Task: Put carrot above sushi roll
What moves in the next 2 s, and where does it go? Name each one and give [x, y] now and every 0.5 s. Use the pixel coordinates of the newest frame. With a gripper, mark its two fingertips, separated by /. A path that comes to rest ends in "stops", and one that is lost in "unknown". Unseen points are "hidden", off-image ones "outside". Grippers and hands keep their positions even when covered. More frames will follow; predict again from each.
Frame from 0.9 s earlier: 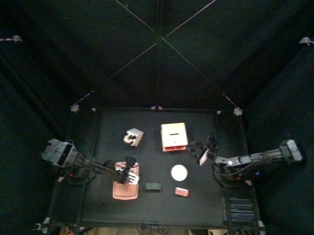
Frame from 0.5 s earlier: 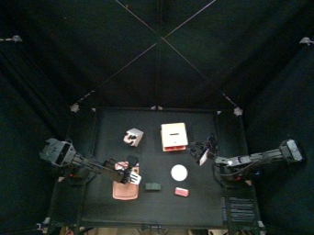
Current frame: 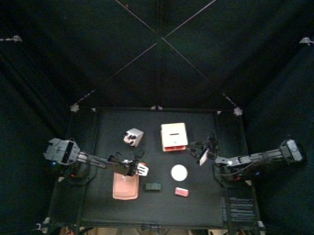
orange toy carrot: [140, 167] [148, 167] stops
left gripper: [139, 170]/[141, 164] [148, 170]/[150, 165] [149, 171]/[151, 166] stops

